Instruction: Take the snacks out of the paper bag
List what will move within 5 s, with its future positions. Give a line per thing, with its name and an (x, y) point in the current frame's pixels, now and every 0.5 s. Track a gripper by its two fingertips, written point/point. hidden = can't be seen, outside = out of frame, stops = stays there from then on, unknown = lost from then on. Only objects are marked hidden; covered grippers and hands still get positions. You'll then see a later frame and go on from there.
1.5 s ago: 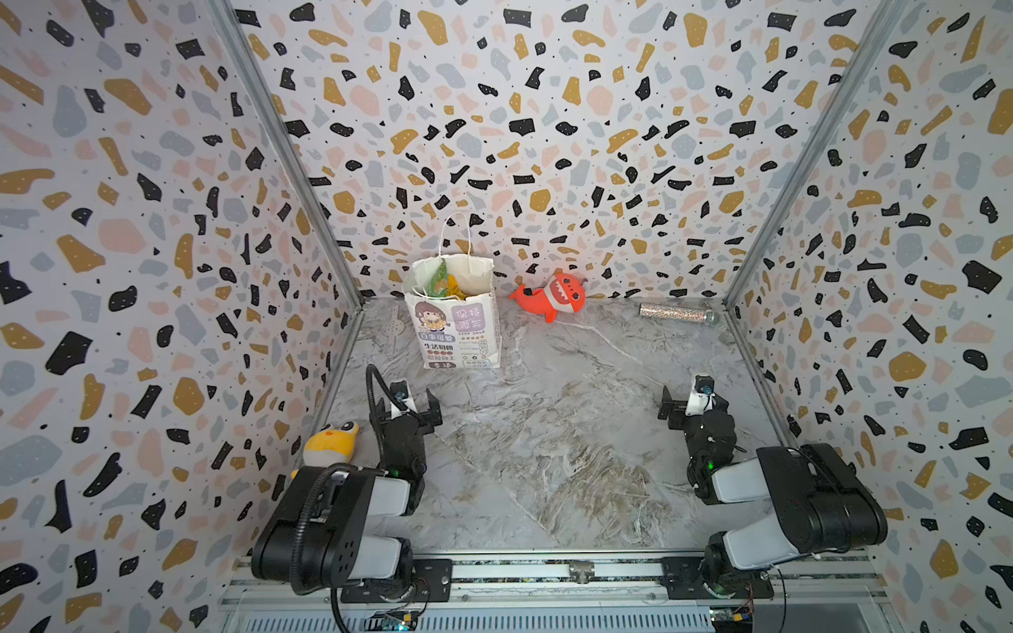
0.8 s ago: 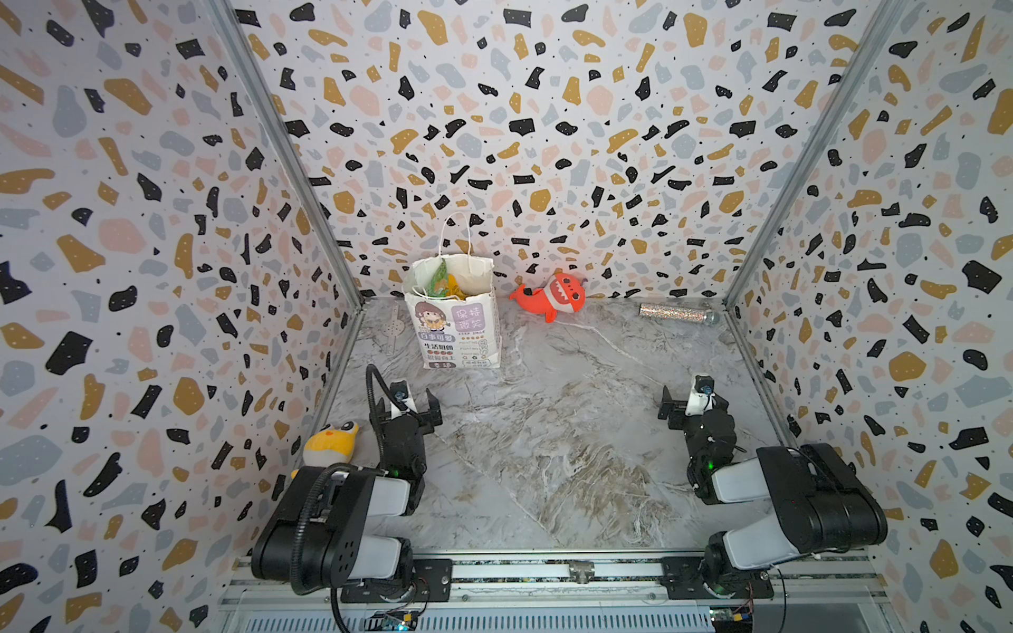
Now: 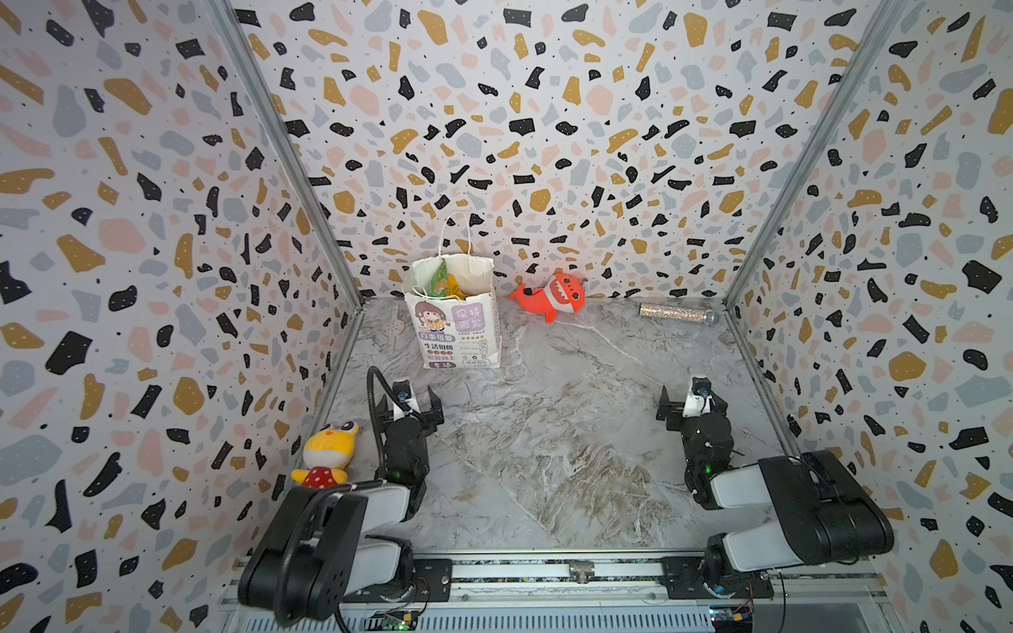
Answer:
white printed paper bag: (454, 313) (454, 313) (454, 313) (454, 313) (454, 313) (476, 309) (486, 307) (486, 307) (503, 305) (519, 305) (515, 307)
green snack packet: (438, 286) (438, 286) (438, 286) (438, 286) (440, 286) (459, 280) (469, 280) (469, 280) (486, 277) (503, 280) (500, 283)
yellow snack packet: (454, 291) (454, 291) (454, 291) (454, 291) (454, 291) (473, 290) (481, 290) (481, 290) (499, 286) (516, 288) (515, 291)
left gripper: (381, 392)/(431, 386) (385, 358)/(419, 360) (388, 323)/(407, 333) (397, 315)/(408, 332) (413, 316)/(424, 334) (442, 316)/(449, 334) (416, 312)/(427, 331) (443, 305)/(451, 324) (461, 296)/(467, 315) (478, 302)/(484, 321) (474, 310)/(481, 329)
right gripper: (663, 388)/(714, 394) (629, 363)/(668, 366) (595, 339)/(622, 337) (584, 332)/(605, 329) (590, 329)/(611, 326) (586, 326)/(606, 324) (576, 301)/(597, 299) (573, 312)/(592, 309) (587, 299)/(608, 296) (566, 307)/(583, 302) (552, 324)/(568, 320)

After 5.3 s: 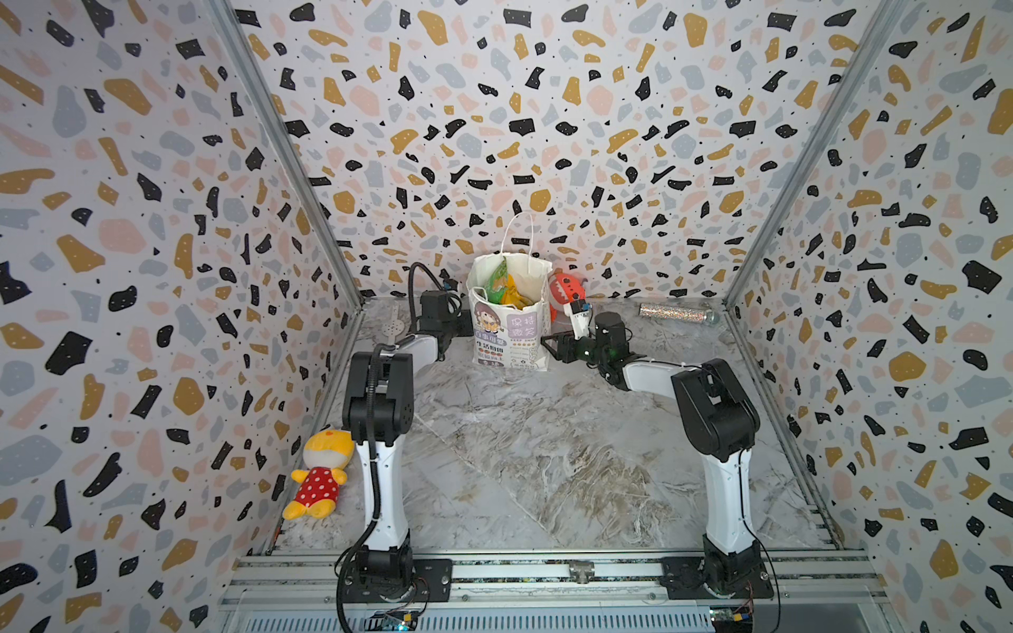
white printed paper bag: (510, 310) (527, 313) (536, 312) (545, 312) (549, 312) (549, 312) (549, 312) (548, 312) stops
green snack packet: (499, 286) (511, 290) (521, 287) (531, 286) (535, 286) (535, 286) (535, 286) (534, 286) (533, 286) (534, 287) (531, 296)
yellow snack packet: (513, 294) (527, 298) (537, 296) (546, 296) (551, 296) (551, 296) (551, 296) (551, 296) (551, 296) (551, 296) (548, 304)
left gripper: (469, 312)/(475, 331) (486, 323)/(492, 343) (496, 316)/(501, 337) (500, 312)/(502, 335) (486, 290)/(484, 318) (484, 236)/(476, 267) (526, 260)/(514, 285) (522, 263)/(509, 287) (522, 267)/(511, 289) (527, 272)/(516, 292) (530, 283)/(516, 302)
right gripper: (541, 339)/(560, 334) (584, 312)/(605, 310) (595, 299)/(615, 297) (604, 296)/(625, 294) (607, 309)/(628, 307) (600, 318)/(622, 316) (603, 316)/(624, 315) (601, 318)/(622, 316) (601, 316)/(623, 315) (603, 312)/(626, 311) (592, 304)/(613, 302)

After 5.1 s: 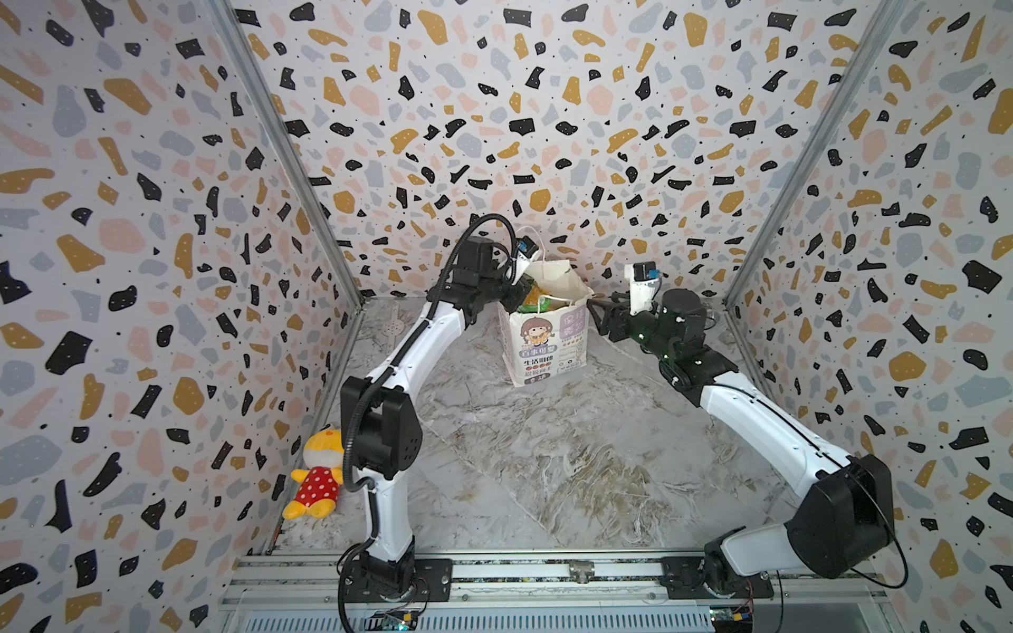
white printed paper bag: (544, 321) (544, 323) (544, 323) (545, 324) (549, 326) (552, 329) (560, 340) (562, 348) (562, 351) (562, 348) (560, 342)
green snack packet: (530, 299) (529, 299) (529, 299) (531, 302) (539, 312) (547, 322) (557, 344) (562, 356) (564, 362) (564, 359) (566, 350)
yellow snack packet: (548, 307) (548, 307) (548, 307) (549, 309) (555, 317) (561, 325) (573, 342) (576, 351) (575, 354) (575, 351) (570, 346)
left gripper: (530, 286)/(516, 305) (527, 274)/(510, 302) (524, 267)/(510, 290) (521, 279)/(507, 299) (528, 288)/(517, 306) (536, 296)/(526, 312) (546, 319)/(537, 331) (551, 326)/(544, 337) (554, 327)/(546, 337) (551, 325)/(543, 336) (548, 321)/(540, 332)
right gripper: (587, 302)/(608, 299) (576, 299)/(598, 296) (606, 326)/(632, 329) (606, 332)/(631, 334) (604, 332)/(629, 334) (602, 332)/(627, 334) (604, 334)/(626, 333) (586, 330)/(606, 327) (562, 348)/(571, 343) (562, 347)/(571, 342) (569, 339)/(576, 335)

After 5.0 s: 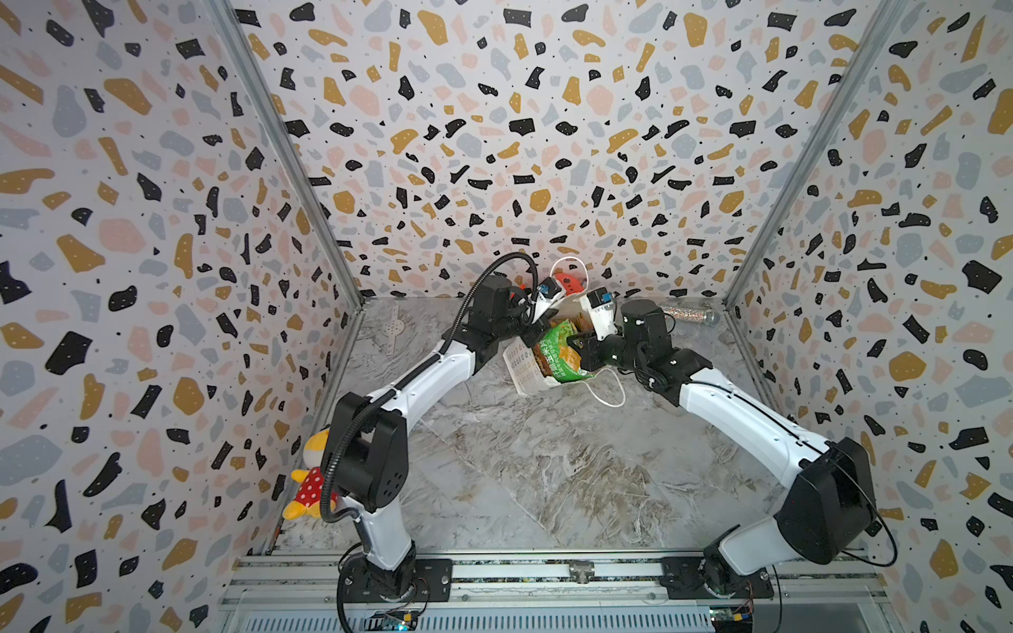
green snack packet: (565, 351) (576, 328) (607, 308) (674, 319) (696, 335) (688, 356) (679, 377) (671, 375) stops
right gripper: (568, 340)/(575, 337) (584, 316)/(589, 312) (616, 297)/(621, 294) (685, 314)/(688, 310) (707, 336)/(711, 331) (700, 360)/(704, 355) (692, 385)/(696, 380) (686, 378)/(689, 373) stops

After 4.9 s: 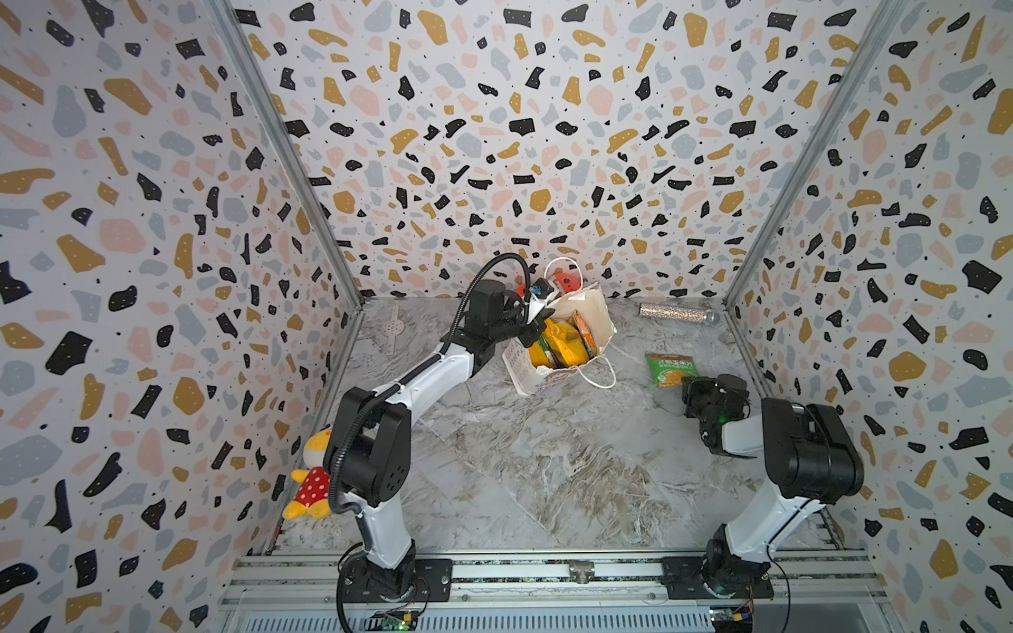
right gripper: (682, 383)/(685, 377) (686, 376)/(689, 370) (690, 369)/(693, 362) (698, 369)/(700, 351) (686, 350)/(691, 331) (605, 302)/(624, 298) (568, 328)/(586, 321) (557, 348)/(570, 340) stops

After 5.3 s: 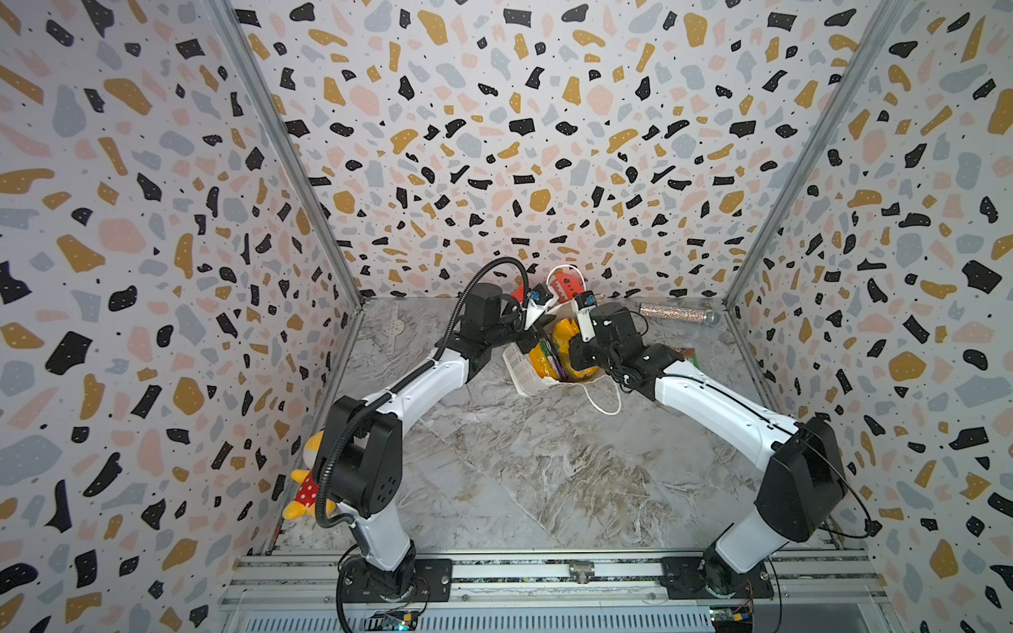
yellow snack packet: (571, 348) (576, 342) (584, 328) (623, 315) (674, 313) (706, 351) (702, 392) (697, 400) (693, 404) (690, 405) (685, 408)
right gripper: (568, 345)/(573, 340) (579, 335)/(584, 331) (595, 320)/(600, 316) (634, 307)/(639, 304) (686, 308)/(690, 304) (711, 344)/(716, 339) (711, 383)/(715, 378) (712, 390)/(717, 380) (714, 392)/(719, 372) (711, 400)/(717, 381) (704, 411)/(707, 394)

